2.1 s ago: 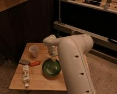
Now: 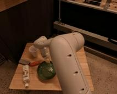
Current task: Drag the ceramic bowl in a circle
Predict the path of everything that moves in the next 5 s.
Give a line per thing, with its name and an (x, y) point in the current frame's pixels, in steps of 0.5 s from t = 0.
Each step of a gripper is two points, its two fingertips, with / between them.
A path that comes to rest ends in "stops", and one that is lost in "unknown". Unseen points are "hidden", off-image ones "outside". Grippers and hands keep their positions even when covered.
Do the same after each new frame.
green ceramic bowl: (47, 71) (49, 68) (49, 63) (52, 61) (61, 61) (63, 63) (65, 66) (62, 69) (59, 71) (57, 73) (56, 74)
robot's right gripper: (48, 62)/(48, 61) (50, 61)/(50, 60) (50, 54)/(50, 53) (54, 52)/(54, 51) (64, 52)/(65, 52) (71, 55)/(71, 55) (69, 57)/(69, 57) (66, 59)/(66, 59) (62, 61)/(63, 60) (59, 62)/(60, 62) (58, 64)/(58, 63)

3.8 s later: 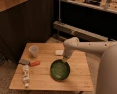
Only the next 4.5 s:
green ceramic bowl: (60, 70) (57, 72) (56, 74) (56, 75) (53, 75) (52, 74) (52, 72) (51, 69) (52, 68) (55, 69)
robot's right gripper: (64, 61)/(64, 60) (60, 62)/(60, 61) (59, 63)/(59, 62) (58, 64)/(58, 63) (54, 65)/(54, 64) (53, 64)/(53, 63) (53, 62)/(53, 62) (51, 60)/(52, 60) (52, 59)/(52, 58) (56, 61)/(56, 60)

